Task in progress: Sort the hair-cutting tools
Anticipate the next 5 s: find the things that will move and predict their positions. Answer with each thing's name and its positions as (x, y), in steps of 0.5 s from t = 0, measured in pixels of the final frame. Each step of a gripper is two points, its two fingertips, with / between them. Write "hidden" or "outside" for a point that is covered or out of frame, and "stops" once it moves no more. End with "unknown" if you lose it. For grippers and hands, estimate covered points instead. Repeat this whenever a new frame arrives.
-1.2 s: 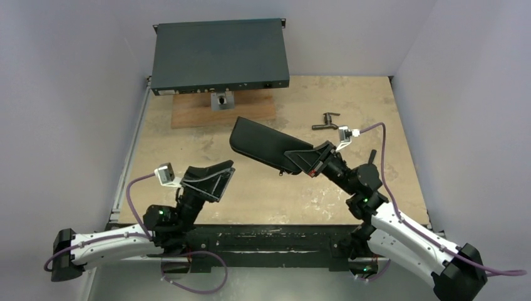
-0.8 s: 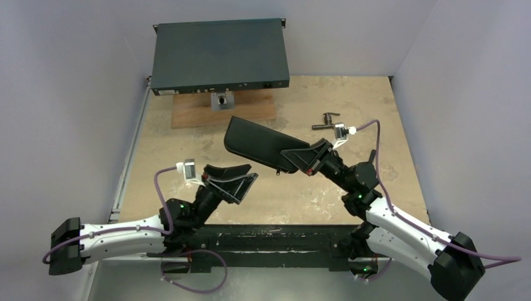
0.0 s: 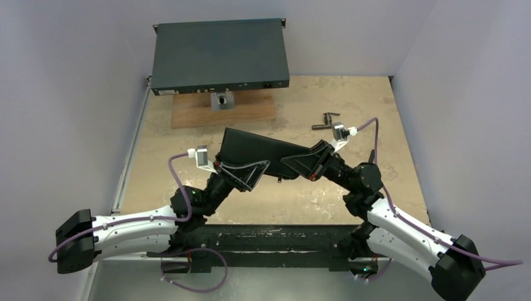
black zippered case: (264, 154) (265, 154) (251, 139) (250, 136) stops
robot's left gripper: (263, 154)/(268, 161) (266, 156)/(267, 158) (254, 140)/(257, 140) (257, 146)/(260, 145) (256, 142)/(260, 141) stops
robot's right gripper: (282, 158)/(282, 157) (284, 160)/(284, 153) (283, 161)/(290, 154) (271, 170)/(277, 164) (269, 169)/(275, 163) (265, 172)/(271, 164) (269, 169)/(272, 161) (268, 164)/(270, 159) (271, 160)/(273, 157) stops

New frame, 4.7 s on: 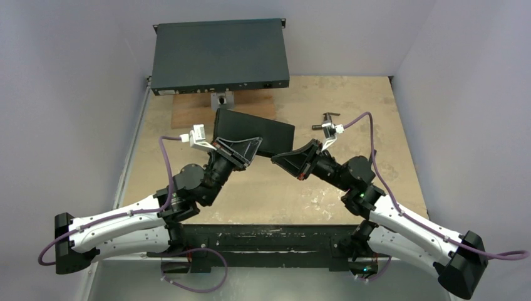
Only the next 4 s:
black zippered case: (253, 134) (248, 134) (242, 135) (238, 140) (228, 154) (242, 169) (261, 173) (267, 174) (265, 177)
robot's left gripper: (258, 138)/(260, 138) (252, 138)/(255, 138) (246, 139)/(249, 139) (243, 145)/(246, 145) (233, 159)/(236, 159) (243, 179)/(246, 179) (264, 175)/(266, 174) (257, 181)/(272, 172) (216, 195)/(239, 186)
robot's right gripper: (273, 156)/(273, 155) (272, 156)/(272, 156) (272, 159)/(273, 159) (276, 156)/(277, 156) (286, 148)/(287, 147) (287, 161)/(301, 155) (291, 167)/(305, 162) stops

